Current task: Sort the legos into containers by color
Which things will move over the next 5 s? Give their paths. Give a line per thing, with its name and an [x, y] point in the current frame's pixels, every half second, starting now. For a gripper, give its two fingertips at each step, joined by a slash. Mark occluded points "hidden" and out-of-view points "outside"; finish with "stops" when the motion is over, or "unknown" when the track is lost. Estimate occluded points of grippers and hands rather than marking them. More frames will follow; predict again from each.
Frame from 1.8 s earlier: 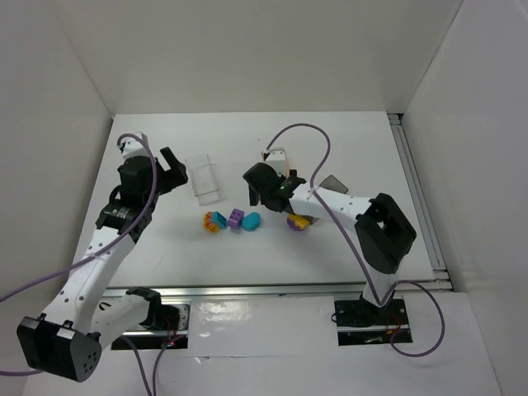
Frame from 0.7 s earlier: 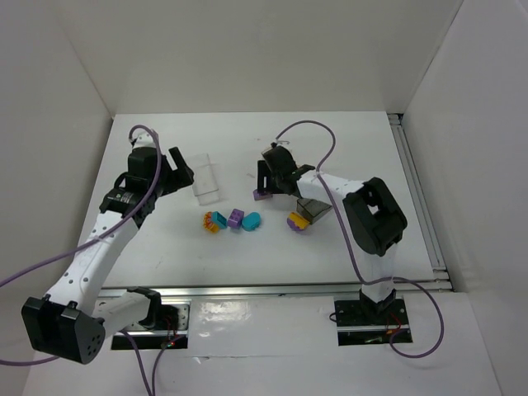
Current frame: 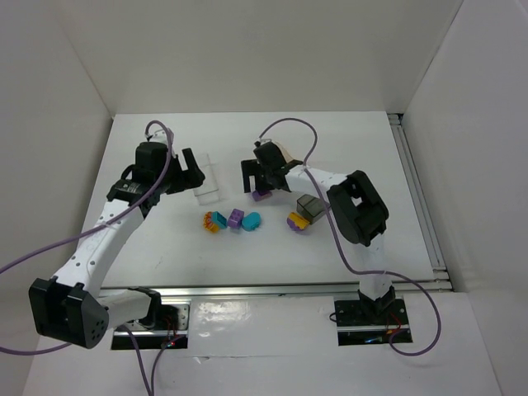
flat purple lego brick: [262, 195] [262, 195] [262, 195] hidden hidden [289, 169] stops
robot's right gripper: [246, 188]/[269, 185] [242, 192]/[264, 187] [245, 202]/[268, 198] [254, 201]/[263, 199] [262, 186]/[271, 185] [276, 162]/[295, 164] [258, 191]/[275, 187] [236, 220]/[255, 216] [242, 235]/[263, 220] [248, 224]/[266, 211] [252, 215]/[268, 205]

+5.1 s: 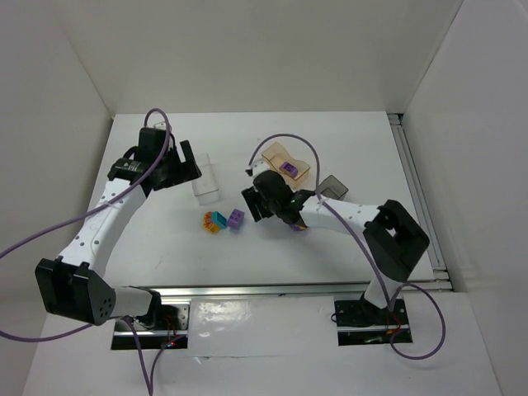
chunky purple lego: [236, 219] [236, 219] [236, 219] [236, 219] [236, 219] hidden hidden [257, 187] [252, 196] stops
small teal lego: hidden hidden hidden hidden hidden hidden hidden [248, 192] [243, 203] [242, 206] [243, 208]
robot's left gripper: [172, 181]/[198, 173] [174, 183]/[199, 175] [172, 182]/[197, 174] [167, 182]/[194, 175] [161, 179]/[189, 172] [161, 181]/[189, 174] [163, 182]/[190, 176] [213, 176]/[227, 185] [230, 196]/[235, 207] [237, 198]/[238, 208] [242, 202]/[242, 207]
robot's right gripper: [254, 210]/[270, 200] [313, 187]/[333, 190] [305, 193]/[331, 196] [231, 213]/[258, 212] [228, 214]/[252, 215] [232, 215]/[246, 216] [242, 215]/[252, 216] [253, 184]/[259, 182] [250, 193]/[252, 190] [249, 197]/[250, 194] [247, 196]/[249, 193]

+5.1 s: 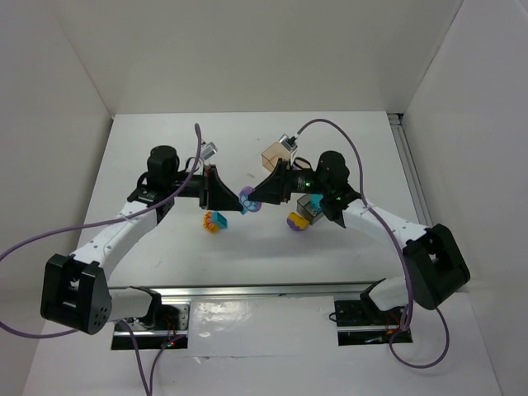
chunky purple lego: [250, 199] [269, 169] [284, 163] [285, 160] hidden hidden hidden [278, 157] stops
small teal lego: [243, 208] [248, 199] [230, 192] [223, 185] [271, 181] hidden [311, 208] hidden hidden hidden hidden
yellow lego brick: [299, 220] [299, 220] [299, 220] [299, 220] [299, 220] [299, 220] [299, 220] hidden hidden hidden [280, 220]
small purple lego: [295, 224] [295, 224] [295, 224] [295, 224] [295, 224] [295, 224] [295, 224] hidden hidden hidden [272, 224]
robot's left gripper: [242, 204]/[242, 205] [244, 197]/[246, 198] [220, 188]/[225, 187] [214, 182]/[219, 181] [263, 178]/[268, 178] [314, 185]/[319, 186] [287, 190]/[306, 195] [226, 167]/[247, 166] [228, 173]/[250, 172] [221, 175]/[242, 173] [220, 176]/[241, 174]
robot's right gripper: [247, 196]/[248, 193] [267, 168]/[270, 166] [286, 148]/[295, 149] [279, 155]/[295, 157] [320, 156]/[342, 164] [356, 168]/[377, 184] [352, 176]/[373, 190] [277, 227]/[300, 222] [284, 225]/[306, 222] [264, 225]/[285, 221] [275, 216]/[295, 214]

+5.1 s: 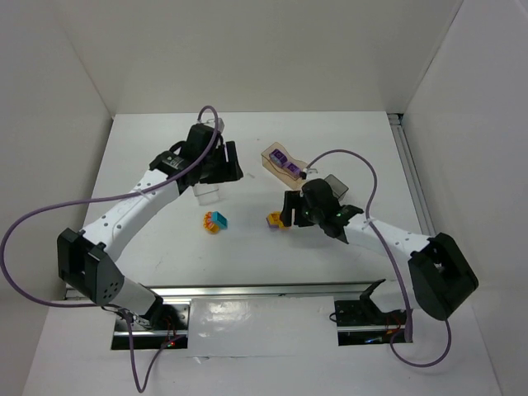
yellow lego brick: [280, 220] [279, 220] [279, 215] [278, 207] [278, 199] [281, 199] [283, 200] [283, 198] [285, 193] [258, 178] [215, 167]
small purple lego: [272, 224] [272, 224] [272, 219] [271, 212] [270, 205] [272, 206] [274, 206] hidden [266, 206] hidden hidden
small orange-yellow lego: [271, 219] [271, 219] [271, 215] [270, 208] [269, 201] [272, 202] [274, 203] [272, 205] [266, 205] [223, 188] [168, 176]
robot's left gripper: [220, 176]/[240, 174] [220, 176]/[240, 174] [218, 175]/[238, 172] [220, 175]/[240, 172] [239, 192]/[258, 193] [257, 207]/[271, 199] [270, 208]/[280, 200] [273, 209]/[280, 204] [262, 207]/[270, 202] [225, 191]/[236, 186] [148, 176]/[158, 166]
robot's right gripper: [280, 218]/[298, 216] [276, 230]/[291, 227] [276, 226]/[289, 224] [275, 224]/[282, 223] [277, 209]/[284, 207] [281, 210]/[288, 208] [280, 210]/[287, 208] [279, 212]/[286, 209] [283, 205]/[290, 202] [268, 188]/[276, 186] [212, 177]/[220, 174]

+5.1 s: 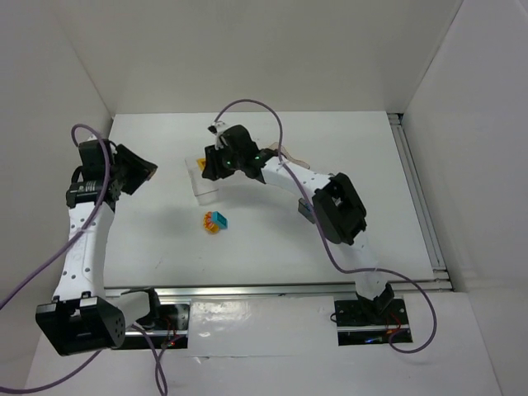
yellow lego brick: [202, 165] [202, 177] [202, 176] hidden hidden [202, 176] [202, 176] [202, 176] hidden hidden hidden
small purple lego: hidden hidden hidden [248, 215] [245, 217] [241, 219] [241, 218] [241, 217] [250, 209] [261, 200] [263, 200]
small orange-yellow lego: [152, 173] hidden [258, 215] [254, 219] [251, 221] [251, 218] [251, 218] [250, 217] [253, 210] [256, 203] [257, 200]
robot's left gripper: [145, 178]/[154, 167] [154, 183]/[164, 174] [240, 209]/[252, 208] [244, 208]/[266, 209] [225, 190]/[247, 187] [240, 211]/[263, 210] [241, 216]/[258, 217] [245, 216]/[254, 217] [246, 192]/[252, 189] [256, 201]/[258, 198] [257, 203]/[259, 199]
robot's right gripper: [204, 176]/[211, 173] [211, 184]/[229, 179] [285, 164]/[307, 165] [294, 185]/[314, 187] [271, 209]/[288, 207] [285, 198]/[306, 199] [287, 201]/[308, 203] [287, 201]/[308, 203] [274, 210]/[291, 200] [265, 217]/[282, 200] [255, 212]/[269, 196]

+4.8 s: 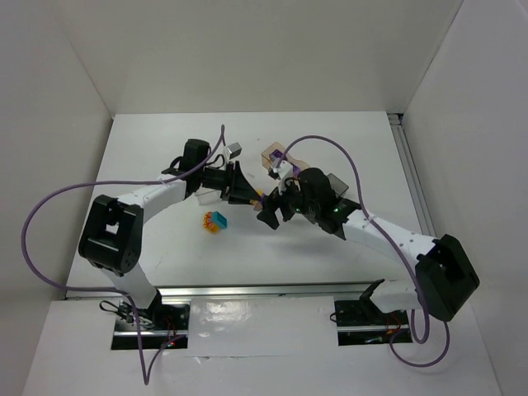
small purple lego: [263, 200] hidden hidden hidden hidden hidden hidden hidden [279, 165] stops
small orange-yellow lego: [257, 200] [257, 199] [242, 191] [209, 180] [206, 192] [202, 196] hidden hidden [201, 196] stops
robot's left gripper: [257, 203]/[259, 199] [257, 201]/[260, 198] [247, 197]/[250, 193] [206, 178]/[213, 174] [194, 186]/[213, 178] [188, 173]/[213, 165] [185, 182]/[205, 175] [189, 214]/[206, 208] [168, 194]/[182, 185] stops
robot's right gripper: [257, 216]/[272, 199] [257, 207]/[263, 199] [267, 208]/[274, 202] [275, 200]/[284, 195] [285, 186]/[295, 184] [283, 158]/[294, 158] [285, 166]/[299, 166] [239, 219]/[253, 207] [228, 233]/[235, 213] [221, 230]/[226, 213] [214, 221]/[217, 212]

